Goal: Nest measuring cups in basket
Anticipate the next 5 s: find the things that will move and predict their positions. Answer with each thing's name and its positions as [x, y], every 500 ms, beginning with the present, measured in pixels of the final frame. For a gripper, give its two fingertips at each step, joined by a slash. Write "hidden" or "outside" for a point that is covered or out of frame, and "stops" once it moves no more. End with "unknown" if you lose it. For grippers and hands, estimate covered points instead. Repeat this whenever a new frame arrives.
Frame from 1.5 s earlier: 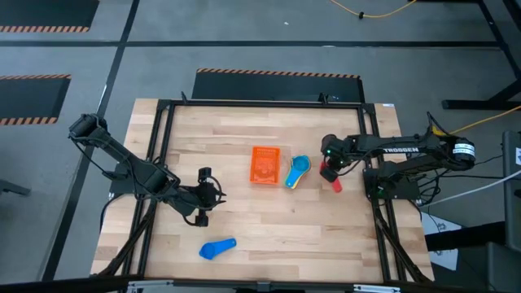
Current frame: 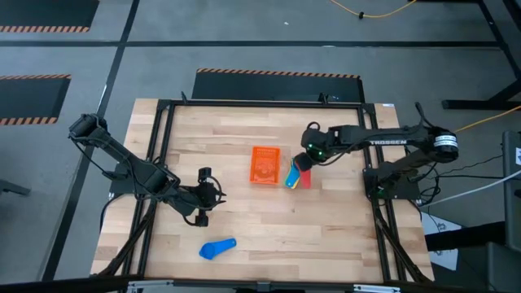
robot's left gripper: [227, 196]/[226, 201] [227, 196]/[226, 201] [227, 196]/[226, 201] [227, 196]/[226, 201] [227, 196]/[226, 201] [227, 197]/[226, 201] [217, 216]/[217, 220] [205, 232]/[206, 235] [198, 242]/[200, 245] [203, 246]/[205, 249] [204, 244]/[206, 247]
robot's right gripper: [309, 159]/[309, 158] [308, 161]/[309, 161] [312, 162]/[314, 161] [319, 170]/[322, 169] [303, 180]/[305, 178] [298, 182]/[300, 181] stops

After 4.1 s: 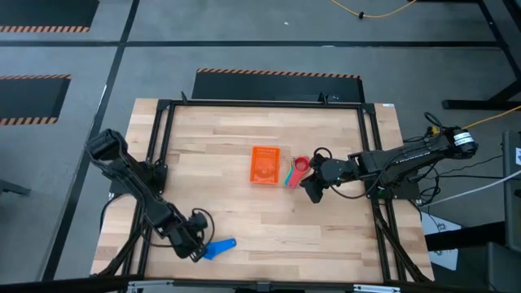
dark blue measuring cup: [217, 248] [217, 248] [224, 242] [231, 235] [263, 218] [282, 224] stops
robot's left gripper: [199, 244]/[201, 247] [204, 244]/[206, 247] [204, 244]/[206, 247] [218, 232]/[218, 233] [262, 203]/[262, 204] [283, 212]/[283, 213] [282, 215]/[281, 218] [285, 213]/[283, 219] [284, 204]/[281, 211] [257, 188]/[256, 196] [242, 195]/[241, 202]
robot's right gripper: [300, 185]/[302, 182] [300, 185]/[302, 182] [300, 185]/[302, 182] [300, 185]/[302, 182] [300, 185]/[302, 182] [300, 185]/[301, 182] [300, 185]/[302, 182] [300, 185]/[302, 182] [292, 187]/[293, 184] [280, 191]/[280, 187] [276, 208]/[275, 204]

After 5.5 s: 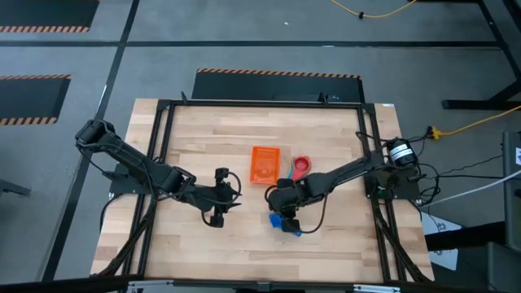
dark blue measuring cup: [284, 224] [284, 224] [284, 224] [284, 224] [285, 222] [292, 213] [307, 183] [307, 171] [305, 168] stops
robot's right gripper: [278, 214]/[277, 210] [277, 214]/[276, 210] [276, 214]/[276, 211] [276, 215]/[276, 212] [276, 214]/[276, 214] [283, 208]/[283, 208] [310, 166]/[310, 165] [312, 160]/[312, 160] [310, 159]/[311, 158] [306, 158]/[308, 157] [306, 158]/[309, 156]

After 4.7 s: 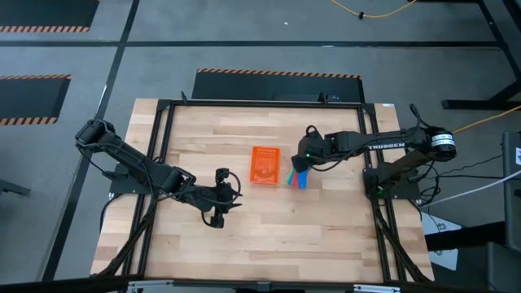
robot's left gripper: [243, 196]/[242, 204] [243, 196]/[242, 203] [247, 188]/[247, 195] stops
robot's right gripper: [306, 157]/[308, 157] [307, 160]/[311, 158] [318, 169]/[322, 167] [299, 180]/[302, 178] [299, 185]/[303, 183] [305, 194]/[308, 192] [304, 195]/[307, 193] [300, 195]/[305, 190] [296, 206]/[300, 200] [299, 210]/[304, 205] [306, 210]/[313, 205]

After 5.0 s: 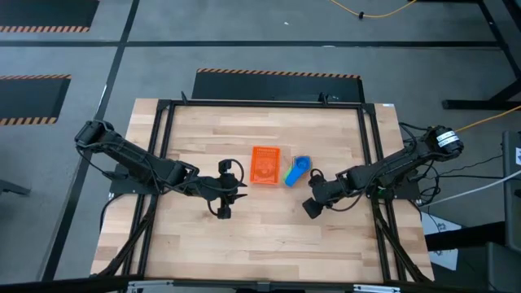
robot's left gripper: [248, 186]/[248, 194] [248, 186]/[248, 194] [248, 186]/[248, 194] [248, 186]/[248, 194] [248, 186]/[248, 194] [248, 186]/[248, 194] [248, 186]/[248, 194] [248, 186]/[248, 194] [254, 179]/[254, 186] [261, 143]/[263, 149] [280, 136]/[282, 141]
robot's right gripper: [306, 210]/[313, 205] [314, 213]/[321, 209] [304, 204]/[309, 204] [300, 184]/[304, 185] [293, 177]/[297, 178] [287, 171]/[292, 173] stops

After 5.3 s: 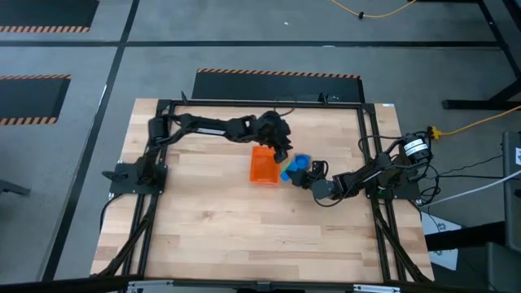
red measuring cup: [298, 166] [299, 166] [301, 165] [301, 164] [301, 163] [301, 161] [290, 158] [277, 163] [268, 173] stops
dark blue measuring cup: [296, 166] [298, 166] [299, 165] [300, 164] [299, 163] [298, 161] [288, 158] [276, 163] [268, 172] stops
light blue measuring cup: [296, 166] [298, 166] [301, 166] [301, 165] [301, 164] [301, 162] [290, 159] [277, 164] [268, 173] stops
yellow measuring cup: [296, 165] [299, 166] [301, 165] [302, 164] [303, 163] [303, 162] [291, 159] [278, 164] [268, 173] stops
robot's left gripper: [291, 143]/[293, 148] [291, 155]/[292, 160] [292, 162]/[292, 168] [292, 163]/[292, 168] [291, 161]/[291, 167] [283, 153]/[283, 159] [268, 142]/[267, 149] [240, 128]/[240, 135] stops
robot's right gripper: [286, 171]/[291, 172] [287, 170]/[291, 171] [287, 169]/[291, 171] [288, 170]/[291, 171] [289, 170]/[291, 171] [288, 168]/[290, 169] [282, 168]/[283, 168] [267, 176]/[268, 175] [262, 184]/[264, 183] stops

